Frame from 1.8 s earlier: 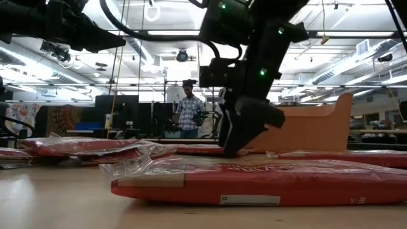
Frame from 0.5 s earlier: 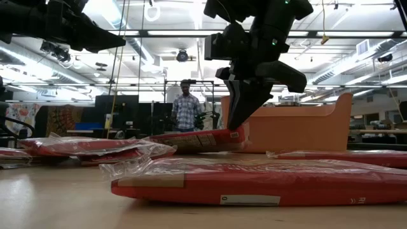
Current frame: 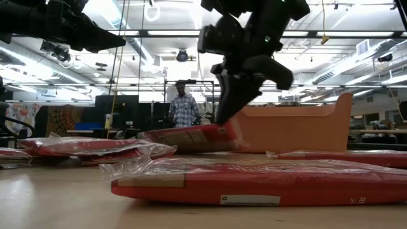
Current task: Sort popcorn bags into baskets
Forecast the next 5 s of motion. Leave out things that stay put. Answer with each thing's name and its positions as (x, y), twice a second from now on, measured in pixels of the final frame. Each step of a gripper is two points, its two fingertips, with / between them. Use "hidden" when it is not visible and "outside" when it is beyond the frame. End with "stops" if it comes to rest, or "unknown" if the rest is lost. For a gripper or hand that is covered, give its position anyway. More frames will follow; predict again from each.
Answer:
red popcorn bag: (191, 138) (189, 146) (189, 149) (189, 149) (195, 150) (202, 150) (206, 149) (209, 149) stops
robot's left gripper: (126, 43)/(124, 42) (126, 43)/(124, 42) (126, 43)/(124, 42) (127, 43)/(126, 42) (128, 45)/(127, 44) (128, 45)/(127, 44) (128, 45)/(127, 44) (128, 45)/(127, 44) (128, 45)/(127, 44) (128, 45)/(127, 44) (140, 61)/(140, 60)
robot's right gripper: (217, 123)/(217, 123) (172, 90)/(172, 89) (165, 86)/(167, 85) (156, 123)/(163, 116) (196, 144)/(199, 136) (207, 152)/(208, 148) (213, 156)/(213, 155) (211, 140)/(211, 140) (208, 121)/(208, 121) (209, 86)/(209, 86) (233, 107)/(229, 105)

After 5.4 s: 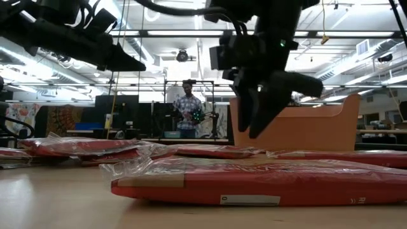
red popcorn bag: (210, 151) (210, 151) (215, 151) (226, 117) (237, 78) (237, 50) (253, 55) (251, 80) (253, 90) (257, 98) (267, 107)
robot's right gripper: (251, 138)/(241, 131) (253, 158)/(240, 145) (249, 162)/(248, 160) (239, 119)/(238, 119) (237, 43)/(237, 43) (252, 7)/(252, 7) (263, 27)/(263, 27) (258, 56)/(258, 56) (259, 71)/(259, 71) (258, 73)/(258, 73) (278, 85)/(277, 85)

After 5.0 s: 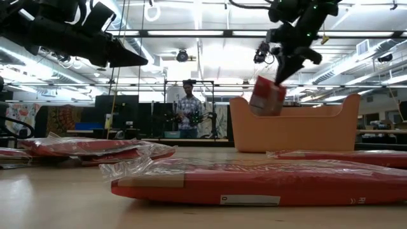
red popcorn bag: (265, 107) (289, 111) hidden hidden hidden hidden hidden hidden hidden hidden hidden
red popcorn bag: (81, 146) (81, 146) (81, 146) (81, 146) (81, 146) (81, 146) (82, 146) (83, 146) (94, 143) (121, 119) (150, 88)
red popcorn bag: (126, 154) (126, 154) (126, 154) (126, 154) (126, 154) (126, 154) (126, 154) (126, 154) (128, 153) (133, 153) (134, 153)
red popcorn bag: (8, 157) (8, 157) (8, 157) (8, 157) (8, 157) (8, 157) (8, 157) (8, 157) (11, 155) (21, 156) (24, 156)
robot's left gripper: (148, 62)/(148, 62) (148, 62)/(148, 62) (150, 55)/(150, 54) (136, 90)/(135, 89) (67, 96)/(60, 89) (72, 87)/(61, 81) (43, 131)/(24, 134) (47, 138)/(13, 148) (50, 151)/(39, 156) (84, 119)/(82, 120) (127, 90)/(126, 90)
robot's right gripper: (275, 84)/(275, 84) (312, 93)/(311, 93) (310, 86)/(309, 86) (260, 57)/(259, 58) (234, 46)/(233, 47) (233, 50)/(233, 51) (233, 53)/(233, 54) (235, 55)/(235, 56) (237, 55)/(236, 56) (229, 66)/(226, 64) (215, 76)/(206, 72)

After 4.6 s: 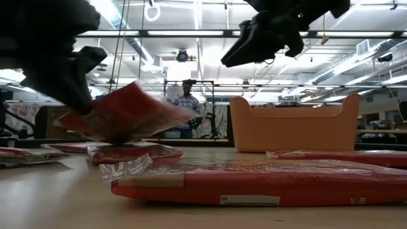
red popcorn bag: (127, 114) (155, 81) (166, 74) (188, 58) (227, 38) (261, 60) (268, 94) (285, 116) hidden hidden hidden
robot's left gripper: (93, 112)/(92, 112) (134, 81)/(133, 81) (143, 69)/(142, 69) (142, 55)/(136, 52) (126, 30)/(117, 19) (127, 40)/(120, 32) (132, 43)/(126, 36) (132, 42)/(126, 36) (137, 53)/(135, 54) (122, 103)/(113, 106) (107, 134)/(82, 141)
robot's right gripper: (225, 66)/(222, 63) (210, 81)/(201, 74) (198, 70)/(196, 65) (217, 57)/(216, 56) (252, 33)/(251, 31) (281, 51)/(280, 50) (280, 82)/(278, 81) (323, 91)/(315, 88) (310, 85)/(307, 81) (275, 57)/(277, 58) (271, 64)/(273, 66)

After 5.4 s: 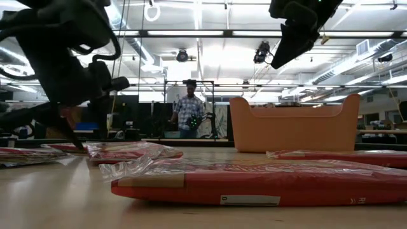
red popcorn bag: (134, 153) (139, 152) (143, 145) (143, 132) (144, 118) (152, 102) (166, 88) (179, 75) (188, 64) (194, 57) (202, 47)
robot's left gripper: (107, 140)/(86, 151) (105, 147)/(93, 155) (98, 141)/(98, 141) (134, 103)/(134, 103) (143, 93)/(143, 93) (162, 68)/(162, 68) (175, 50)/(175, 50) (186, 36)/(186, 36) (193, 26)/(193, 26) (198, 20)/(198, 20) (204, 10)/(204, 10)
robot's right gripper: (272, 67)/(274, 68) (268, 60)/(270, 63) (263, 57)/(265, 60) (245, 53)/(244, 58) (246, 61)/(244, 65) (246, 61)/(245, 65) (243, 67)/(243, 72) (238, 63)/(238, 69) (233, 52)/(232, 63) (235, 38)/(230, 53) (220, 16)/(218, 31)

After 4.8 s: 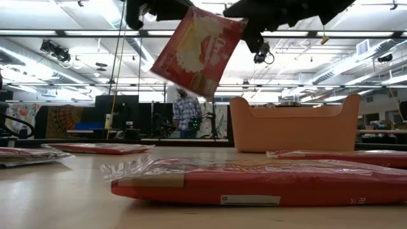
red popcorn bag: (199, 53) (205, 38) (206, 44) (250, 77) (264, 67) (288, 74) (310, 93) (298, 113) hidden hidden hidden
robot's left gripper: (202, 16)/(201, 16) (207, 4)/(207, 5) (206, 7)/(206, 8) (186, 25)/(183, 20) (151, 34)/(145, 24) (144, 36)/(137, 28) (146, 45)/(139, 39) (145, 47)/(138, 41) (138, 80)/(131, 78) (111, 128)/(100, 131) (94, 141)/(79, 150)
robot's right gripper: (223, 15)/(219, 31) (219, 13)/(216, 24) (217, 23)/(217, 25) (246, 50)/(245, 51) (259, 44)/(258, 45) (280, 54)/(280, 55) (293, 77)/(292, 78) (280, 100)/(278, 103) (276, 76)/(276, 79) (254, 57)/(254, 62) (245, 71)/(244, 74)

